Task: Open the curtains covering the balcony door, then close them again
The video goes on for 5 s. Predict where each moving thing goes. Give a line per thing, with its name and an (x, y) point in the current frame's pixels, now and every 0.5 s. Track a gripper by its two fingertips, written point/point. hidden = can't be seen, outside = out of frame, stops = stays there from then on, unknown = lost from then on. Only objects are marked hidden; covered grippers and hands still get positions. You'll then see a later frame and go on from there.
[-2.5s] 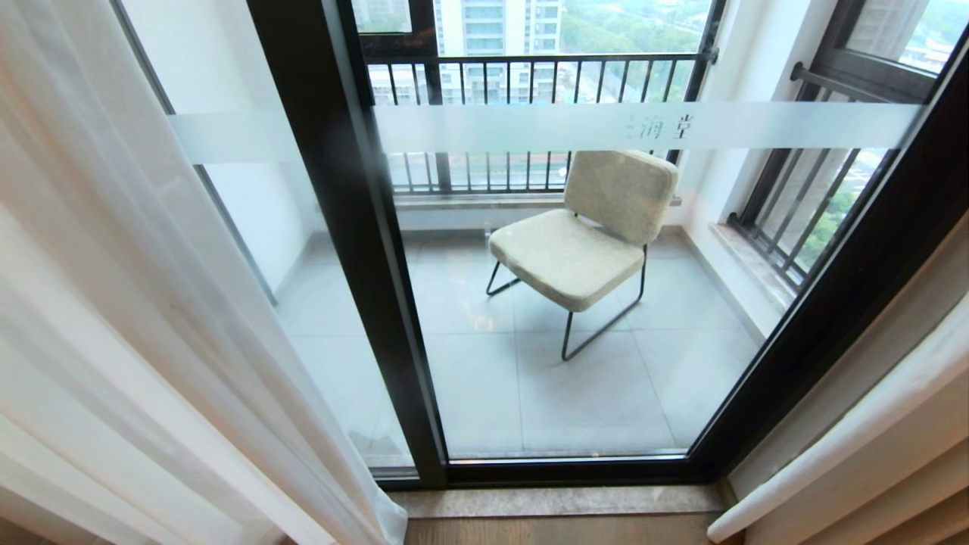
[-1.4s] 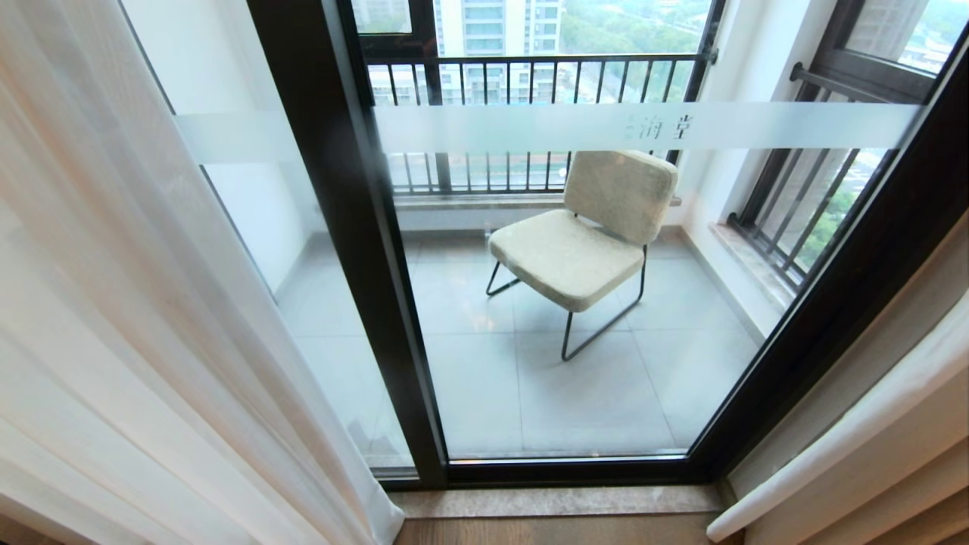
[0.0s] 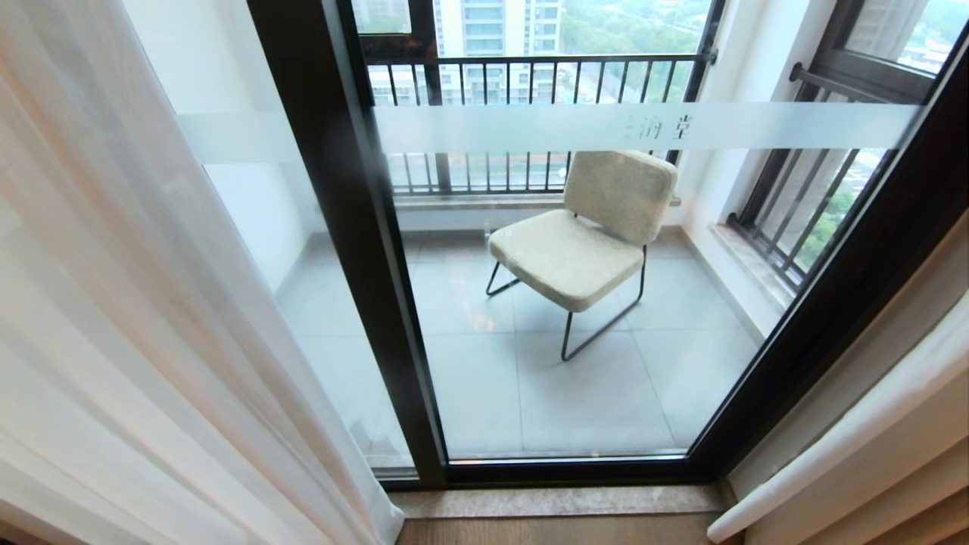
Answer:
white sheer curtain: (881, 447) (881, 447) (881, 447) (882, 445) (869, 419) (856, 387) (843, 354) (834, 334) (830, 324) stops
white sheer curtain: (138, 322) (138, 322) (138, 322) (138, 324) (120, 353) (108, 378) (98, 402) (92, 415) stops

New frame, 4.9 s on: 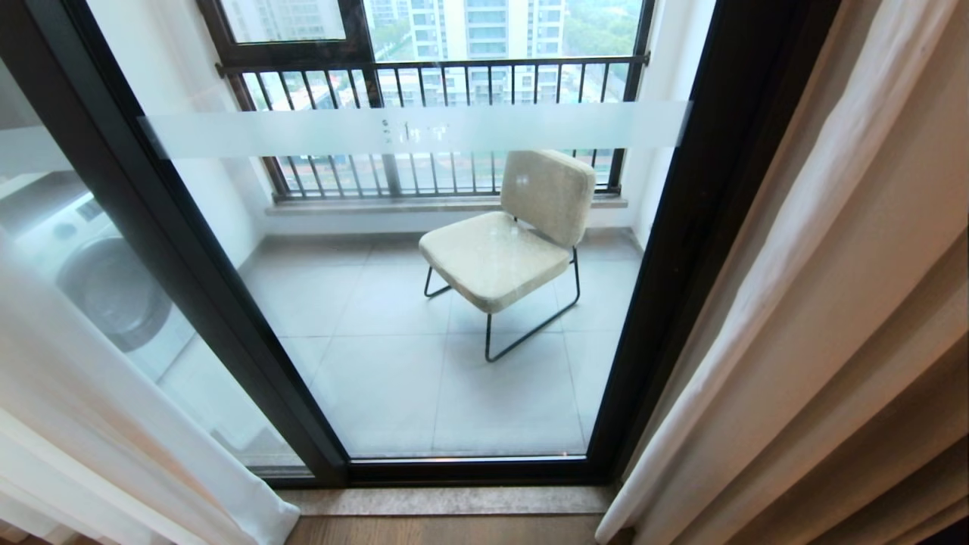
robot gripper: outside outside outside outside (927, 21)/(966, 18) (908, 8)/(960, 8) (878, 0)/(942, 3) (864, 10)/(929, 13) (888, 16)/(912, 15) (877, 15)/(886, 12) (876, 19)/(885, 16)

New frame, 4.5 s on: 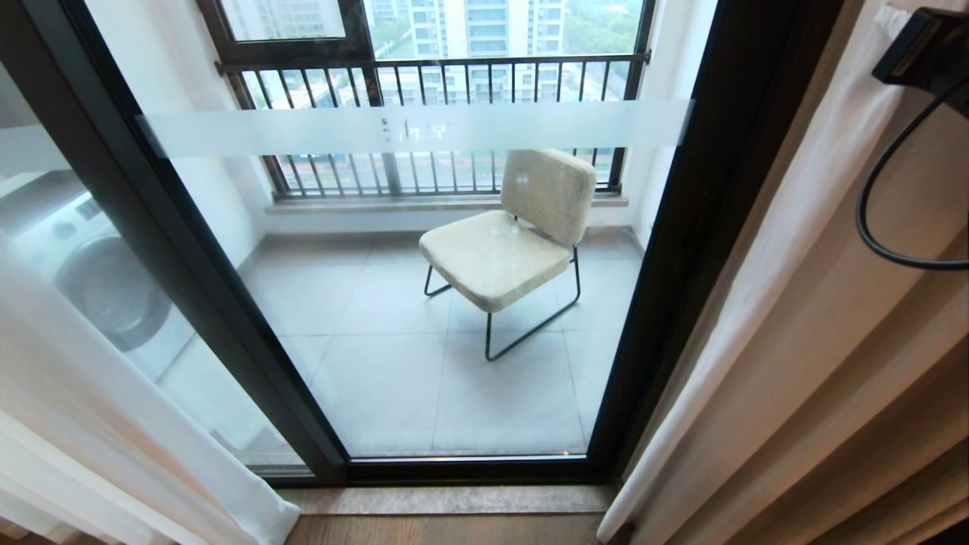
white sheer curtain: (827, 321) (825, 321) (821, 319) (818, 318) (822, 317) (827, 316) (826, 313) (822, 310) (818, 307) (814, 304) (810, 300)
white sheer curtain: (89, 421) (89, 421) (89, 421) (89, 421) (94, 410) (101, 397) (109, 378) (123, 348) (148, 321) (173, 294) (207, 282)
robot gripper: (877, 15)/(886, 12) (876, 18)/(886, 15) (874, 21)/(883, 18) (866, 28)/(875, 23) (860, 27)/(869, 23) (854, 25)/(863, 21) (846, 22)/(855, 18) (829, 18)/(838, 14) (821, 17)/(830, 13) (812, 16)/(821, 12) (802, 13)/(811, 8)

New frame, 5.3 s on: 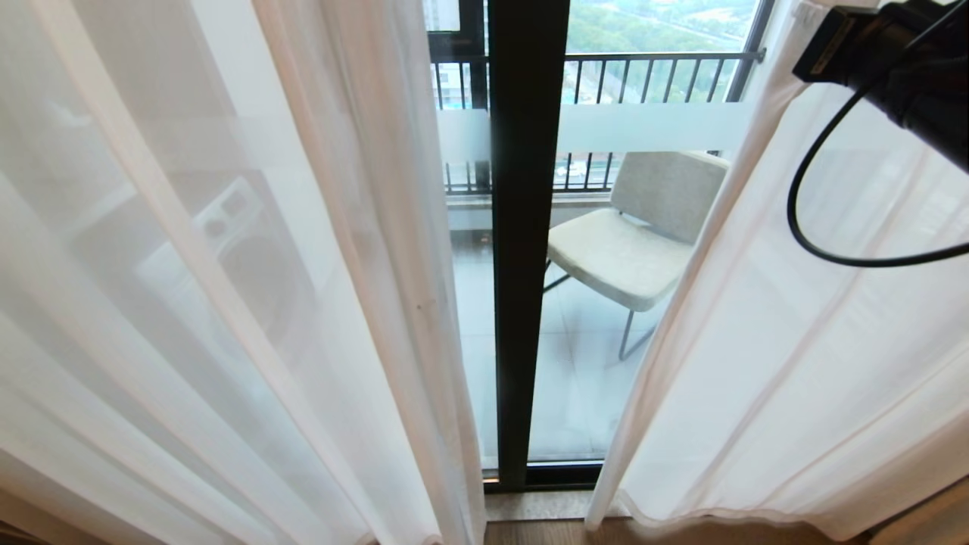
white sheer curtain: (807, 297) (804, 292) (803, 291) (804, 289) (806, 288) (818, 288) (830, 288) (850, 288) (860, 291) (851, 289) (822, 281)
white sheer curtain: (230, 274) (267, 268) (312, 261) (341, 258) (368, 254) (373, 254) (378, 254) (396, 252) (414, 250) (410, 252) (367, 257)
robot gripper: (795, 11)/(804, 6) (791, 11)/(800, 6) (789, 11)/(798, 6) (789, 11)/(798, 6) (789, 11)/(798, 6) (815, 5)/(824, 3) (842, 0)/(851, 0) outside outside outside outside

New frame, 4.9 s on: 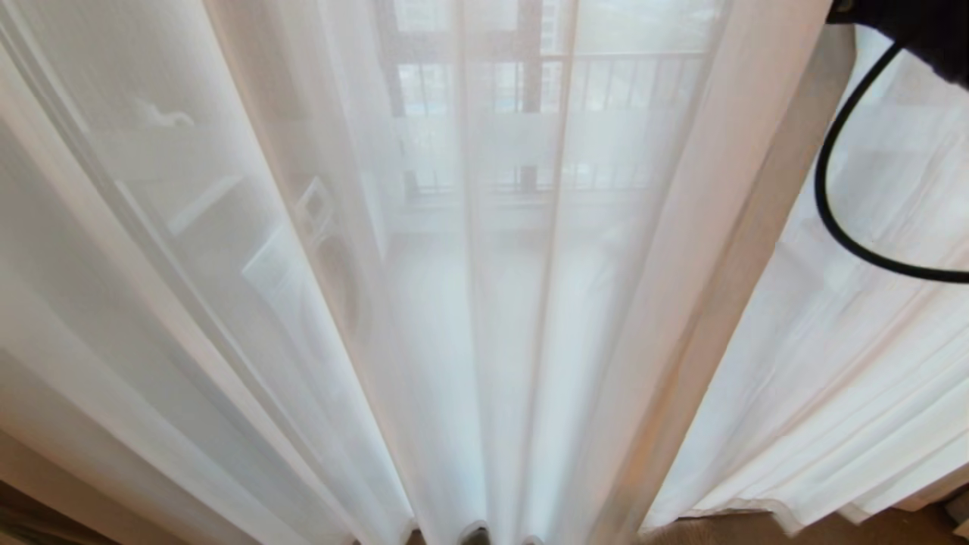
white sheer curtain: (831, 285) (797, 272) (763, 266) (739, 265) (727, 265) (734, 266) (757, 273) (780, 282) (795, 289) (804, 297) (804, 301)
white sheer curtain: (380, 256) (333, 261) (286, 266) (262, 268) (251, 268) (258, 267) (284, 263) (306, 261) (319, 261) stops
robot gripper: outside (668, 1)/(677, 0) (539, 9)/(548, 5) (486, 30)/(495, 26) (463, 41)/(472, 36) (495, 32)/(504, 27) (599, 8)/(608, 3) (664, 1)/(688, 0) (701, 0)/(750, 0) (778, 18)/(842, 4) (893, 106)/(934, 87)

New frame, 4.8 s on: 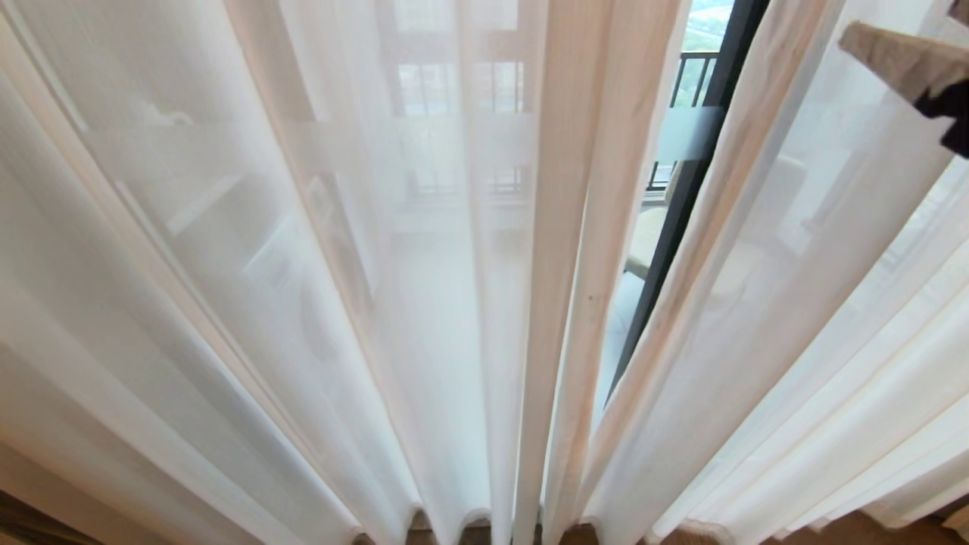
robot gripper: (840, 36)/(908, 8) (962, 208)/(967, 201) (945, 324)/(967, 315) (948, 374)/(967, 366) outside outside outside outside outside outside outside

